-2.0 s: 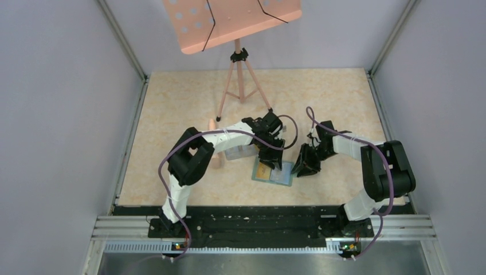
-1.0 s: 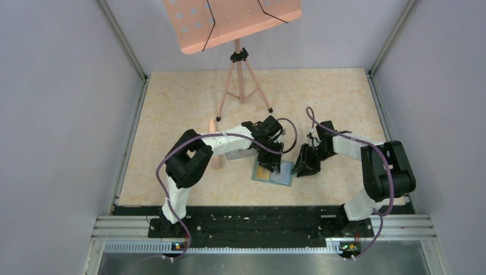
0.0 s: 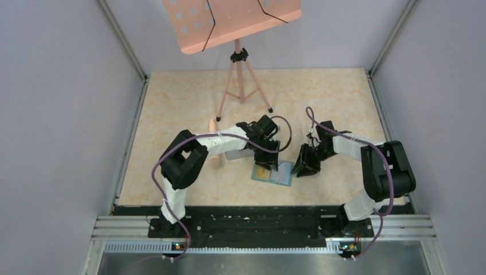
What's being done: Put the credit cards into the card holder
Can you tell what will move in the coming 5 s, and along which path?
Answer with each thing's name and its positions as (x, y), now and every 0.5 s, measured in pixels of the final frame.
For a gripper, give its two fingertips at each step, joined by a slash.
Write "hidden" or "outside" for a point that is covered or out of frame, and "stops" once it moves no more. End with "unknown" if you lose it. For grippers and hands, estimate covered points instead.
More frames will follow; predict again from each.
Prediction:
gold credit card: (264, 169) (264, 171) (264, 172) (264, 172) (264, 172) (264, 172) (264, 172) (265, 172) (266, 172) (275, 173) (283, 176)
robot's left gripper: (270, 169)/(277, 170) (275, 176)/(281, 177) (268, 161)/(278, 163) (250, 167)/(259, 166) (244, 163)/(251, 160) (254, 167)/(260, 165) (256, 169)/(264, 168) (257, 172)/(264, 172) (259, 171)/(264, 171) (269, 168)/(274, 168) (275, 170)/(280, 170)
robot's right gripper: (292, 173)/(297, 175) (292, 173)/(297, 176) (291, 168)/(298, 172) (281, 152)/(291, 153) (268, 159)/(269, 159) (272, 170)/(272, 170) (273, 174)/(273, 174) (272, 176)/(272, 176) (273, 177)/(273, 177) (273, 178)/(273, 178) (280, 168)/(280, 168)

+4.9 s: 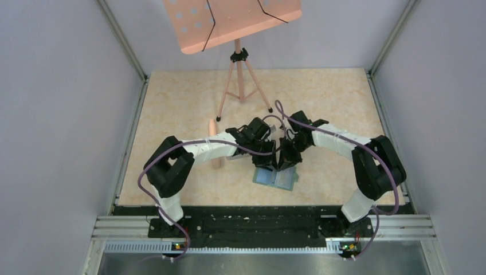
robot's left gripper: (273, 170)/(278, 170) (286, 171)/(292, 171) (263, 137)/(270, 137) (227, 136)/(235, 133) (222, 144)/(226, 142) (225, 147)/(225, 147) stops
robot's right gripper: (278, 170)/(278, 170) (294, 159)/(294, 159) (283, 138)/(284, 138) (247, 133)/(252, 133) (240, 143)/(244, 143) (236, 146)/(238, 146) stops

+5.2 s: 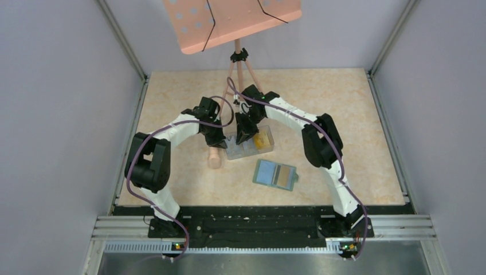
robot's right gripper: (236, 144)/(237, 144) (228, 145)/(230, 145) (233, 146)/(238, 146) (237, 147)/(242, 146) (231, 145)/(234, 145) (238, 146)/(242, 146) (232, 148)/(234, 148) (235, 150)/(235, 150) (236, 144)/(236, 144) (243, 141)/(248, 141) (248, 143)/(249, 143)

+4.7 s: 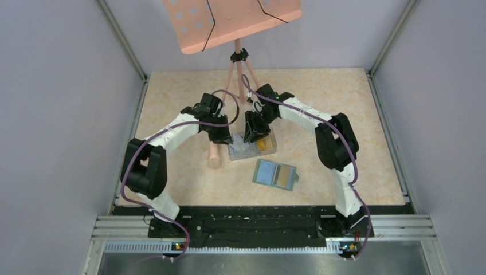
robot's left gripper: (228, 143)/(232, 142) (227, 144)/(231, 143) (225, 143)/(230, 142) (217, 142)/(224, 138) (207, 142)/(214, 136) (208, 145)/(215, 139) (210, 146)/(216, 140) (217, 147)/(221, 144) (225, 145)/(230, 142) (229, 146)/(229, 146) (229, 146)/(230, 145)
robot's right gripper: (245, 142)/(251, 142) (247, 143)/(247, 143) (240, 145)/(249, 142) (237, 150)/(247, 143) (235, 151)/(246, 142) (234, 147)/(243, 140) (237, 151)/(249, 142) (238, 150)/(248, 143) (241, 139)/(249, 137) (238, 141)/(240, 140) (238, 140)/(241, 140)

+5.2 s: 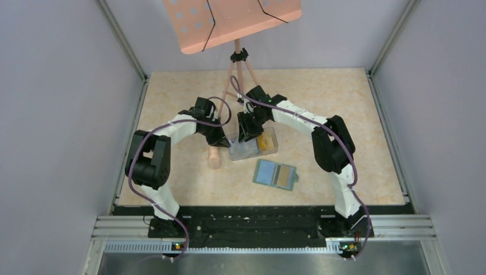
silver credit card: (246, 145) (246, 145) (249, 140) (252, 135) (255, 130) (256, 130) (255, 128) (265, 148) (269, 165) stops
robot's left gripper: (229, 146)/(230, 146) (229, 146)/(230, 146) (229, 146)/(230, 145) (222, 127)/(228, 125) (243, 129)/(246, 126) (251, 132)/(254, 129) (254, 128)/(254, 128) (265, 148)/(265, 148) (268, 169)/(268, 169) stops
robot's right gripper: (240, 141)/(245, 141) (240, 147)/(243, 147) (239, 149)/(239, 149) (241, 135)/(241, 135) (260, 133)/(260, 133) (260, 133)/(260, 133) (260, 131)/(260, 131) (278, 154)/(284, 157) (293, 173)/(298, 175) (296, 176)/(298, 177) (296, 177)/(297, 177)

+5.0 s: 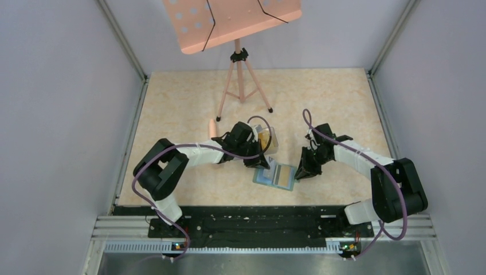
gold credit card: (283, 177) (283, 177) (283, 177) (287, 178) (287, 179) (289, 180) stops
silver credit card: (270, 168) (273, 172) (273, 172) (276, 175) (276, 175) (278, 177) (279, 178) stops
robot's left gripper: (269, 167)/(269, 167) (272, 171)/(272, 171) (273, 171)/(273, 171) (276, 174)/(276, 174) (276, 174)/(276, 174) (277, 177)/(277, 177) (277, 178)/(277, 178) (278, 177)/(278, 177) (280, 176)/(280, 176) stops

